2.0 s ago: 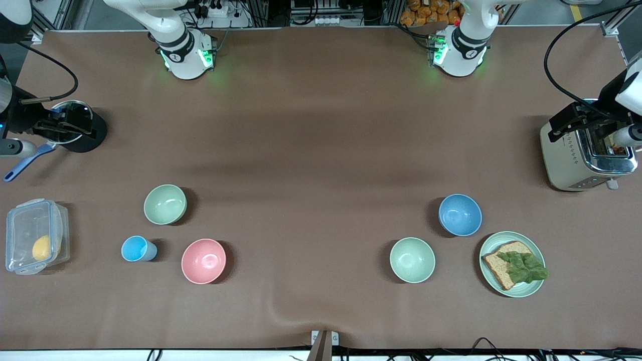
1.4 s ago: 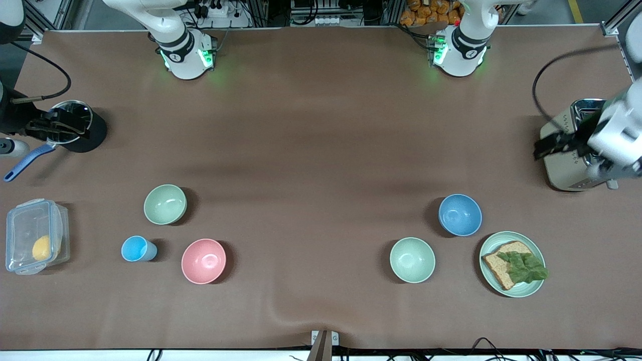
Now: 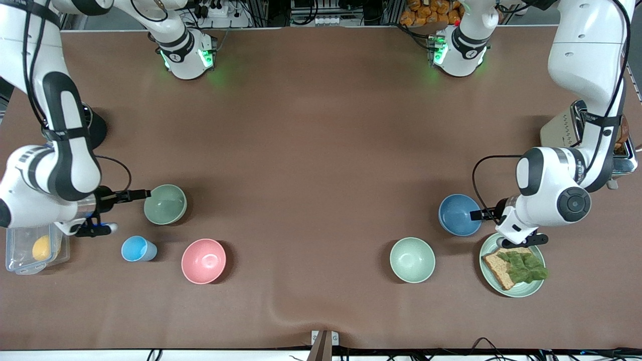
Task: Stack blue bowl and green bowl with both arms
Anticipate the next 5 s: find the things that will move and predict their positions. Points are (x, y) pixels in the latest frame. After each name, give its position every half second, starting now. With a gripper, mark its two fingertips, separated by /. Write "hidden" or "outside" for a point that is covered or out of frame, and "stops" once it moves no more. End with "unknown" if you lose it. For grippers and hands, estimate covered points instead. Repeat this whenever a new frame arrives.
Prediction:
green bowl: (164, 205) (164, 205) (164, 205) (167, 203) (170, 201) (171, 198) (180, 192) (212, 192) (251, 199) (291, 202) (320, 204)
blue bowl: (460, 215) (460, 215) (463, 216) (462, 214) (459, 209) (445, 199) (429, 185) (431, 184) (428, 184) (421, 185) (411, 187)
robot's left gripper: (474, 216)/(501, 213) (476, 215)/(489, 213) (477, 216)/(484, 215) (481, 217)/(482, 217) (481, 215)/(483, 215) (463, 197)/(465, 197) (449, 180)/(450, 179) (451, 179)/(452, 179) (449, 178)/(450, 178) (443, 180)/(445, 180) (429, 182)/(431, 182)
robot's right gripper: (126, 196)/(149, 193) (142, 198)/(164, 195) (142, 203)/(164, 201) (152, 202)/(166, 200) (159, 202)/(161, 202) (158, 201)/(160, 201) (165, 197)/(167, 196) (199, 192)/(201, 192) (238, 196)/(240, 196) (288, 194)/(290, 195) (313, 194)/(315, 196)

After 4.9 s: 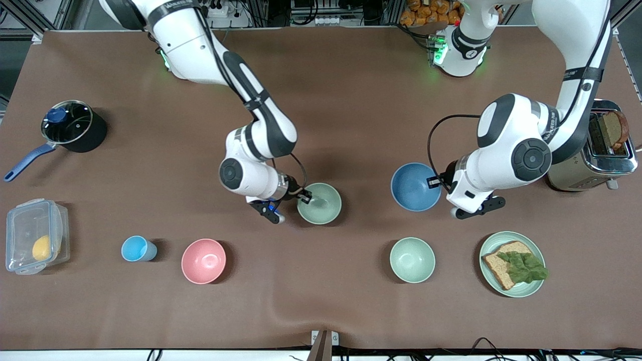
blue bowl: (415, 187) (400, 188) (384, 190) (375, 191) (364, 192) (355, 196) (346, 199) (338, 200) (332, 202) (329, 204) (328, 205)
robot's left gripper: (434, 182)/(436, 181) (417, 182)/(418, 181) (403, 184)/(404, 184) (394, 184)/(395, 184) (380, 184)/(381, 184) (371, 188)/(372, 188) (360, 190)/(361, 189) (353, 191)/(354, 190) (347, 192)/(348, 191) (344, 194)/(345, 193) (342, 194)/(343, 194)
robot's right gripper: (308, 193)/(309, 194) (321, 193)/(323, 195) (313, 190)/(328, 203) (295, 193)/(312, 210) (287, 201)/(298, 223) (288, 207)/(296, 231) (294, 206)/(302, 229) (299, 205)/(308, 227) stops

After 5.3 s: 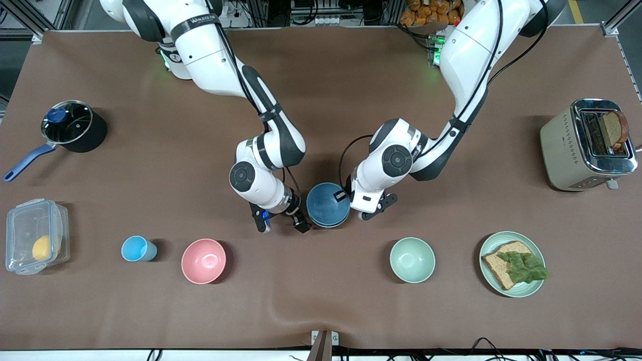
robot's left gripper: (342, 195)/(343, 194) (338, 197)/(347, 192) (332, 210)/(354, 196) (373, 210)/(398, 194) (446, 181)/(480, 168) (506, 159)/(547, 150) (537, 147)/(580, 141) (535, 137)/(577, 133) stops
robot's right gripper: (300, 204)/(309, 226) (299, 204)/(308, 227) (299, 205)/(306, 228) (297, 205)/(306, 227) (279, 202)/(294, 222) (248, 197)/(267, 216) (184, 168)/(212, 179) (105, 152)/(140, 153) (67, 123)/(104, 122) (59, 122)/(98, 122) (57, 126)/(97, 126)

